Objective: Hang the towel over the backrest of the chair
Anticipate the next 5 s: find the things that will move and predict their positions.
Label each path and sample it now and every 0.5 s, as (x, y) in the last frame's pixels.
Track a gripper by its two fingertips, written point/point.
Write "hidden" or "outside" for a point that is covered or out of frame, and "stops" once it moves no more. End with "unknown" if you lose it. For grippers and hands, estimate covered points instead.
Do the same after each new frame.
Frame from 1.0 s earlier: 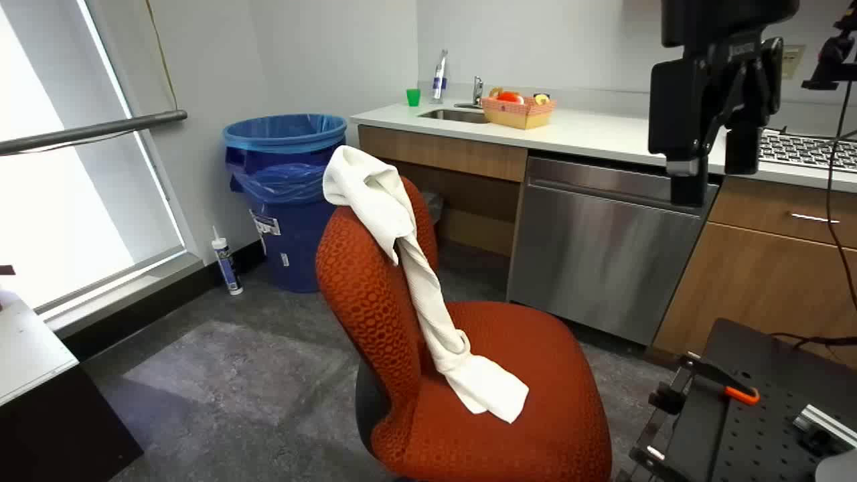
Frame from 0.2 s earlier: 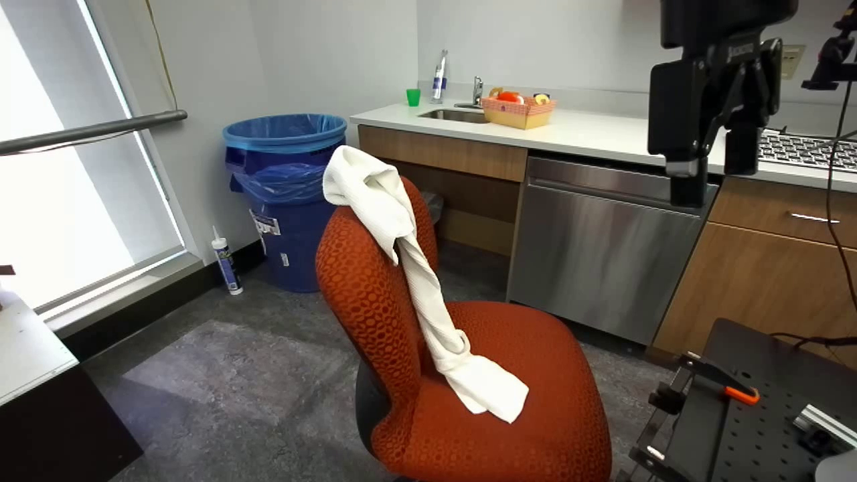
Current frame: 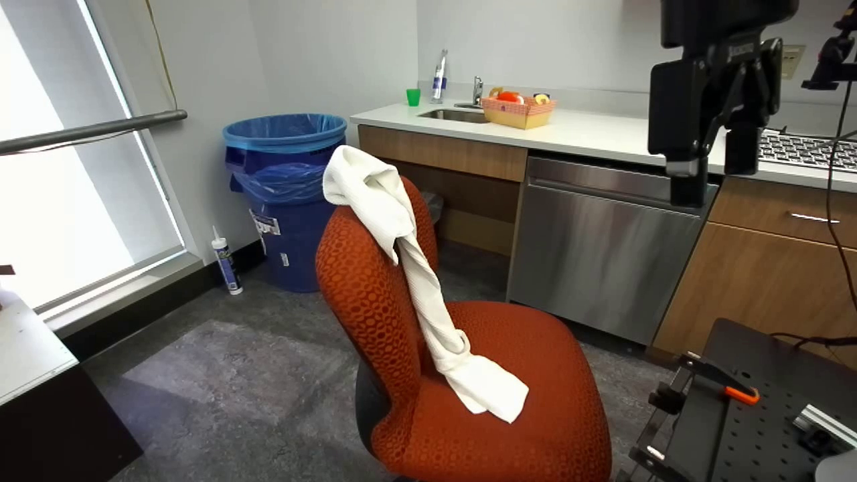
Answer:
gripper: (737, 171)/(688, 201) (734, 174)/(684, 206) (679, 174)/(629, 201) (627, 178)/(582, 203) (592, 189)/(549, 212) (588, 189)/(546, 211) (577, 187)/(535, 208) (531, 193)/(499, 215) (480, 209)/(454, 232) (449, 223)/(426, 248) (425, 238)/(403, 263)

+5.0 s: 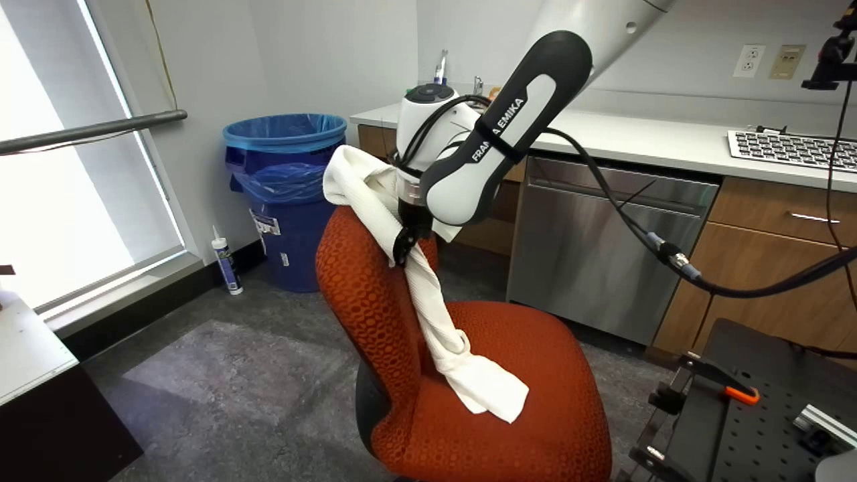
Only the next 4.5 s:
white towel: (422, 281) (422, 281) (420, 278) (406, 254) (392, 205) (387, 199) (387, 208) (391, 220) (396, 242) (396, 252)
gripper: (425, 238)/(403, 263) (421, 237)/(406, 253) (407, 240)/(406, 240) (392, 192)/(392, 192) (364, 110)/(364, 110) (349, 97)/(349, 97) (346, 123)/(346, 123) (351, 139)/(351, 139) (363, 136)/(344, 144) (374, 135)/(344, 148)

